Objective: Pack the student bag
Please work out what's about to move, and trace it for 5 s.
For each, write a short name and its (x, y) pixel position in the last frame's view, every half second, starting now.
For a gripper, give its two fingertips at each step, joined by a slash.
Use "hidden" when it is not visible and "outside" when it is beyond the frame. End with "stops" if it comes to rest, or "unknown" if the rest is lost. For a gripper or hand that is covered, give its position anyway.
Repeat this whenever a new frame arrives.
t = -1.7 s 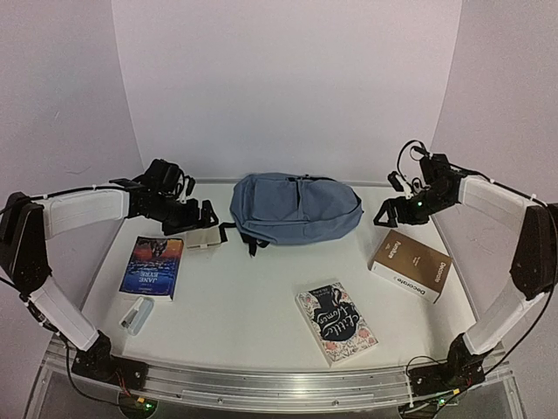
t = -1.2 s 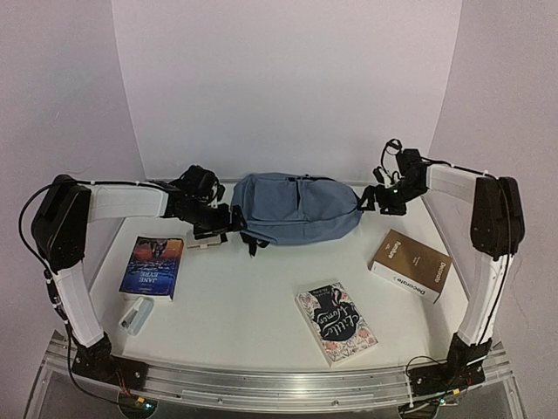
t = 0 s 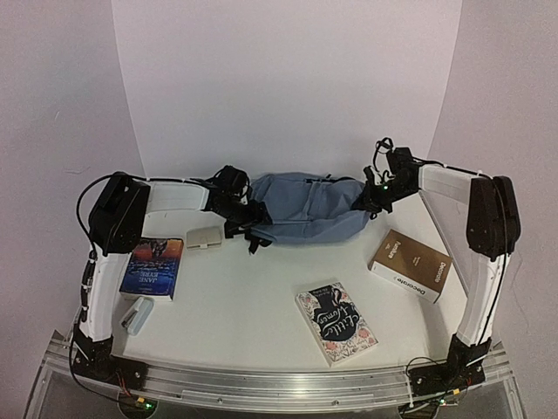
blue backpack: (305, 209) (297, 213) (295, 216) (298, 216) (293, 222) (291, 226) (291, 228) (296, 223) (300, 220) (301, 220) (307, 220)
robot's left gripper: (251, 230)/(271, 223) (234, 207)/(251, 197) (231, 223)/(254, 212) (248, 248)/(268, 239) (246, 219)/(260, 211) (229, 214)/(253, 203) (236, 257)/(259, 249) (249, 233)/(261, 229) (222, 220)/(246, 211) (242, 253)/(261, 248) (243, 229)/(249, 227)
robot's right gripper: (353, 207)/(353, 208) (303, 223)/(318, 228) (341, 191)/(362, 197) (338, 213)/(355, 218) (312, 234)/(326, 238) (335, 197)/(352, 203) (332, 228)/(348, 233) (333, 247)/(342, 250) (329, 224)/(344, 228) (338, 229)/(355, 231) (338, 241)/(338, 241)

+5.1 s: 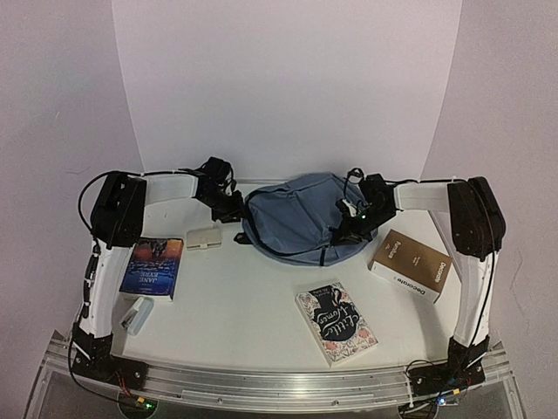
robot's left gripper: (241, 220)/(248, 217) (221, 214)/(244, 209) (278, 249)/(300, 253) (300, 256)/(315, 259) (305, 265)/(316, 267) (306, 266)/(308, 266) (292, 263)/(292, 263) (261, 262)/(261, 262) (280, 258)/(280, 258) (287, 250)/(287, 250) (289, 245)/(289, 245)
robot's right gripper: (333, 243)/(333, 243) (328, 237)/(340, 240) (337, 248)/(350, 249) (337, 255)/(350, 256) (337, 256)/(350, 256) (337, 256)/(349, 257) (334, 256)/(346, 257) (336, 254)/(348, 254) (337, 224)/(350, 224) (318, 243)/(327, 238) (300, 252)/(310, 244)

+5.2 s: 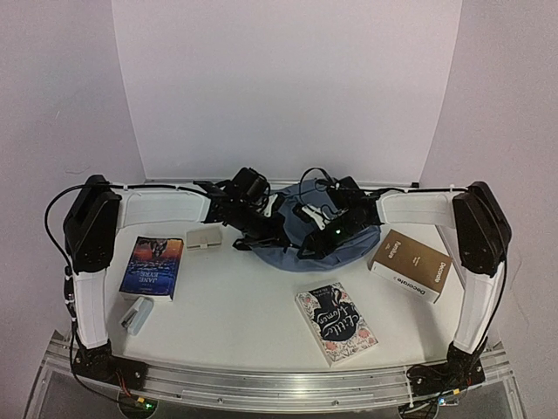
robot's left gripper: (289, 244)/(289, 244) (273, 237)/(273, 237) (270, 229)/(270, 229) (279, 235)/(279, 235) (286, 233)/(286, 233) (275, 228)/(275, 228) (252, 226)/(252, 226) (273, 234)/(273, 234) (280, 234)/(280, 234) (276, 233)/(276, 233) (264, 219)/(264, 219)
robot's right gripper: (300, 255)/(308, 249) (309, 248)/(309, 248) (329, 236)/(331, 235) (315, 236)/(327, 225) (303, 248)/(308, 243) (311, 250)/(311, 250) (325, 245)/(325, 245) (320, 230)/(333, 217) (293, 235)/(299, 226) (299, 243)/(299, 243) (305, 249)/(305, 249)

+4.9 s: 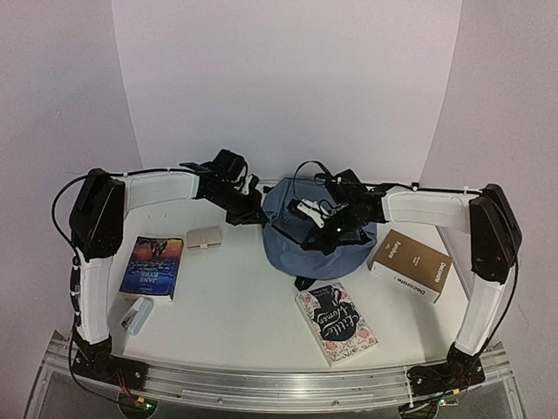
robot's left gripper: (266, 221)/(266, 221) (260, 215)/(260, 215) (260, 205)/(260, 205) (221, 206)/(236, 197) (243, 231)/(260, 222) (245, 240)/(253, 235) (236, 234)/(249, 224) (241, 240)/(254, 230) (243, 242)/(255, 231) (245, 239)/(258, 229) (245, 243)/(255, 235)
robot's right gripper: (303, 247)/(303, 247) (304, 244)/(304, 244) (295, 234)/(295, 234) (273, 231)/(284, 225) (298, 249)/(309, 241) (273, 271)/(284, 262) (272, 254)/(284, 248) (267, 245)/(278, 240) (264, 252)/(277, 246) (272, 246)/(274, 245) (294, 214)/(294, 214)

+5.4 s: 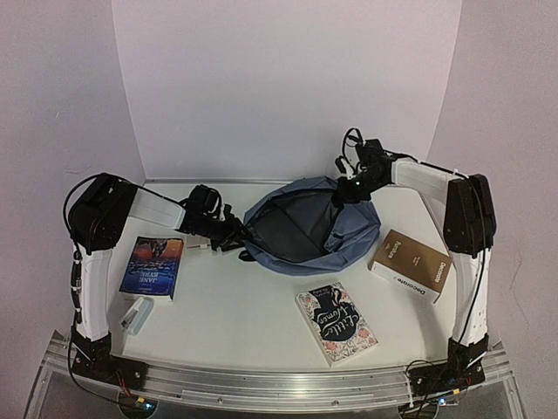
blue backpack: (312, 228) (309, 231) (302, 235) stops
brown Decorate Furniture book: (411, 264) (411, 264) (411, 264) (411, 264) (411, 264) (411, 264) (411, 264) (407, 263) (403, 262) stops
robot's left gripper: (243, 244)/(251, 237) (238, 244)/(249, 237) (226, 218)/(242, 212) (221, 237)/(237, 231) (223, 233)/(240, 226) (231, 227)/(250, 220) (276, 209)/(297, 206) (291, 225)/(311, 224) (287, 229)/(308, 228) (286, 228)/(306, 228) (317, 207)/(335, 205)
robot's right gripper: (334, 200)/(334, 200) (331, 226)/(331, 226) (294, 231)/(294, 231) (324, 211)/(333, 210) (315, 227)/(337, 222) (313, 193)/(334, 189) (391, 222)/(414, 224) (445, 254)/(464, 262) (434, 272)/(443, 279) (441, 251)/(441, 251) (434, 253)/(447, 264)

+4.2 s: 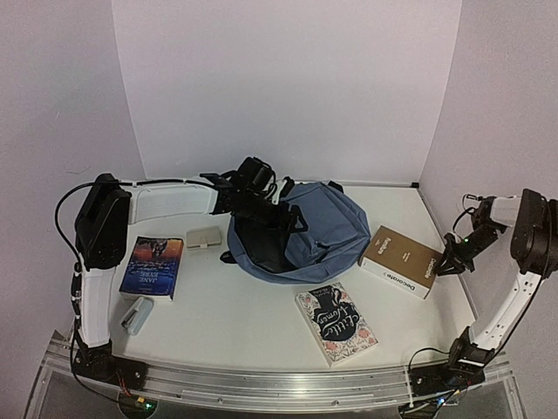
blue backpack: (298, 234) (298, 234) (298, 234) (297, 233) (291, 230) (288, 229) stops
brown Decorate Furniture book: (401, 261) (400, 261) (398, 260) (396, 259) (389, 258) (388, 248) (390, 224) (335, 219) (310, 237) (315, 239) (319, 241)
robot's left gripper: (286, 229)/(306, 229) (291, 223)/(311, 223) (332, 217)/(350, 216) (341, 251)/(357, 250) (348, 253)/(362, 252) (348, 255)/(353, 255) (353, 234)/(354, 234) (300, 227)/(301, 227) (260, 209)/(273, 204) (275, 249)/(296, 241) (288, 252)/(304, 243)
robot's right gripper: (436, 270)/(438, 272) (439, 244)/(448, 251) (432, 256)/(445, 267) (424, 263)/(436, 273) (407, 267)/(420, 275) (410, 264)/(419, 268) (421, 242)/(427, 244) (369, 233)/(376, 235) (333, 247)/(350, 251) (337, 211)/(354, 215) (332, 238)/(345, 242)

